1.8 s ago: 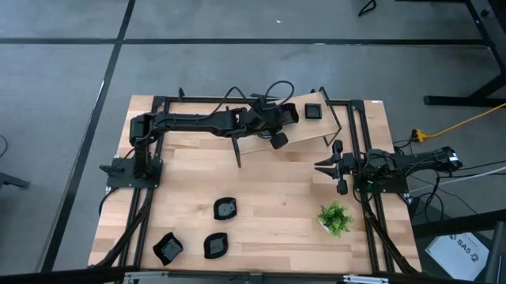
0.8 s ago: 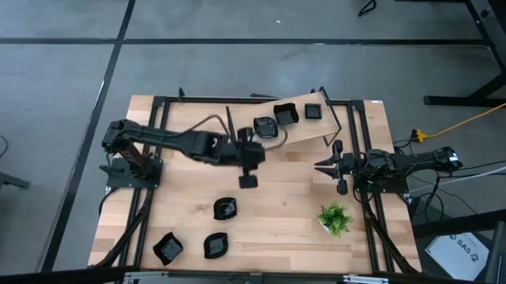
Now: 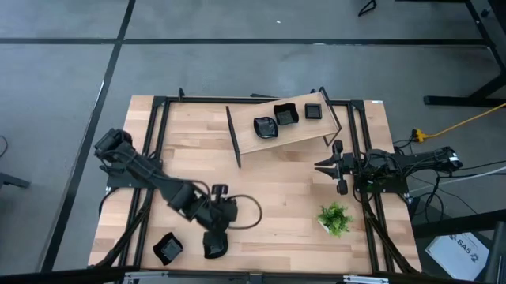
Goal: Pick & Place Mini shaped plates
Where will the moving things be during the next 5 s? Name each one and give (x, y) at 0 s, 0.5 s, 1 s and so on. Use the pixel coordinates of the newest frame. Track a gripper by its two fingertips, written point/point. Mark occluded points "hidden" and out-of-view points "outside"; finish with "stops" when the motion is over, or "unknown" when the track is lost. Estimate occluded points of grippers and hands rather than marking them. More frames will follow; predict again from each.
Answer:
black leaf-shaped mini plate: (225, 208) (225, 208) (225, 208) (226, 208) (226, 208) (227, 208) (233, 206) (238, 203) (244, 190) (251, 168) (253, 150)
robot's left gripper: (232, 216)/(231, 219) (226, 224)/(226, 228) (221, 220)/(221, 226) (221, 217)/(220, 223) (222, 215)/(221, 221) (220, 219)/(220, 219) (225, 217)/(225, 218) (230, 214)/(230, 214) (235, 199)/(235, 199) (242, 178)/(242, 178) (247, 157)/(247, 157)

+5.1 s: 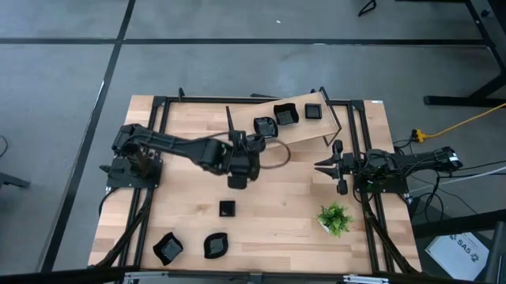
black leaf-shaped mini plate: (253, 146) (255, 136) (262, 129) stops
robot's left gripper: (248, 155)/(248, 155) (247, 145)/(247, 145) (249, 135)/(249, 135) (252, 126)/(252, 126) (254, 127)/(254, 127) (253, 125)/(253, 125) (253, 126)/(251, 128) (256, 124)/(253, 127) (255, 129)/(255, 129) (253, 121)/(253, 121) (254, 122)/(254, 122)

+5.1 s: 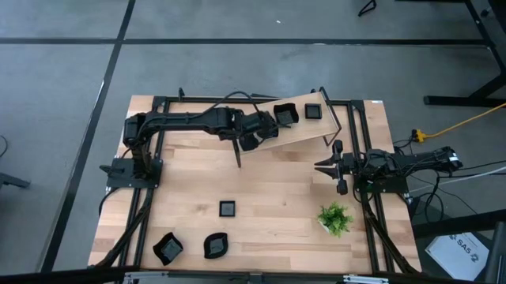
robot's left gripper: (254, 121)/(253, 122) (255, 120)/(251, 121) (233, 131)/(231, 135) (229, 154)/(228, 158) (226, 175)/(226, 179) (231, 184)/(231, 187) (230, 183)/(230, 187) (230, 183)/(230, 187) (230, 183)/(230, 187) (229, 190)/(229, 194) (225, 207)/(225, 211)

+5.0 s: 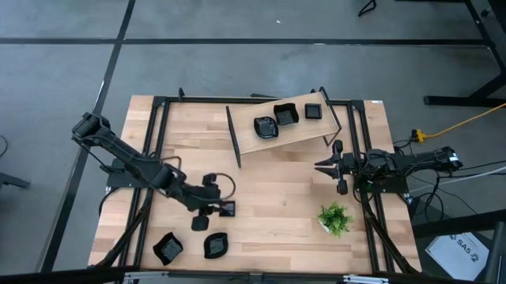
black square mini plate: (227, 208) (227, 208) (227, 208) (227, 208) (228, 208) (231, 207) (235, 204) (239, 201) (254, 186) (267, 152) (287, 125)
robot's left gripper: (225, 207)/(225, 211) (229, 218)/(228, 222) (231, 217)/(231, 221) (229, 215)/(228, 219) (229, 215)/(229, 218) (227, 216)/(227, 217) (223, 212)/(223, 212) (235, 209)/(235, 209) (251, 194)/(251, 194) (264, 160)/(264, 160) (281, 128)/(281, 128)

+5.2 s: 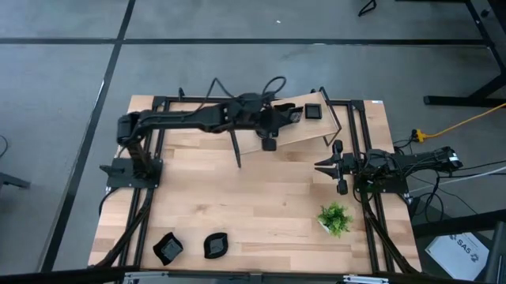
black square mini plate: (296, 115) (309, 106) (310, 104) (299, 105) (267, 135) (245, 171) (246, 178) (250, 174) (247, 180) (247, 182) (247, 184)
robot's left gripper: (292, 122)/(292, 122) (310, 114)/(310, 114) (312, 112)/(312, 112) (297, 113)/(297, 113) (264, 136)/(264, 136) (238, 179)/(238, 180) (241, 184)/(241, 184) (246, 178)/(246, 178) (240, 188)/(240, 188) stops
robot's right gripper: (315, 169)/(314, 166) (315, 169)/(314, 166) (315, 169)/(314, 166) (315, 169)/(314, 166) (315, 169)/(314, 166) (316, 167)/(316, 164) (305, 171)/(304, 167) (269, 188)/(265, 181) (253, 187)/(248, 176) (252, 188)/(248, 180) (250, 190)/(246, 183)

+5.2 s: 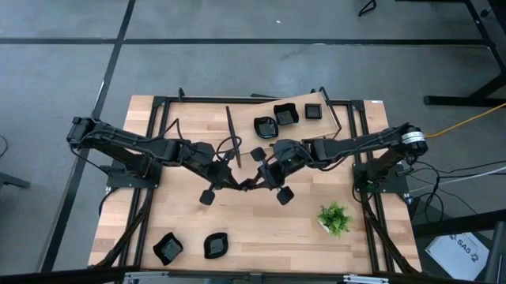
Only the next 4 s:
black square mini plate: (247, 185) (251, 180) (257, 174) (288, 134) (307, 118) (312, 114) stops
robot's left gripper: (241, 189)/(241, 189) (244, 186)/(243, 188) (245, 166)/(243, 174) (228, 148)/(229, 155) stops
robot's right gripper: (249, 189)/(247, 186) (250, 190)/(250, 189) (258, 180)/(258, 180) (285, 137)/(285, 137) (306, 120)/(306, 120) (312, 116)/(312, 116) (314, 113)/(314, 112) stops

